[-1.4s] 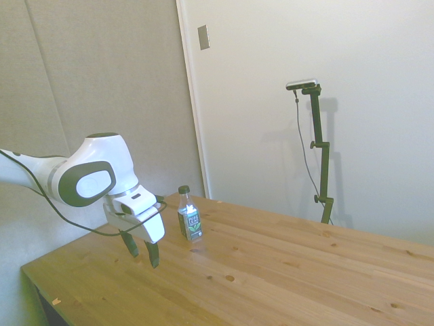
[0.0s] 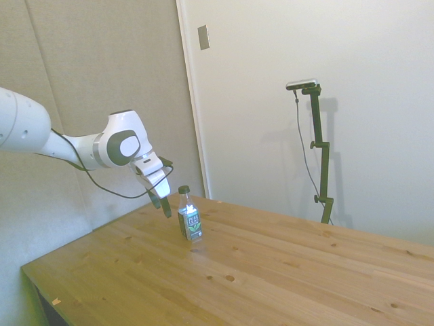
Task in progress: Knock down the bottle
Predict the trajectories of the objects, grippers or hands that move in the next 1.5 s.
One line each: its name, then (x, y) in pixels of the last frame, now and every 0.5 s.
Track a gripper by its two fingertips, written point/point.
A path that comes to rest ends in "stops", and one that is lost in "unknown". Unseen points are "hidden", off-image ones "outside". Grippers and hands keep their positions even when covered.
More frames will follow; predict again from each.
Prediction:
robot gripper: (158, 209)/(168, 217) (166, 205)/(172, 211) (174, 201)/(177, 205) (180, 199)/(182, 202)

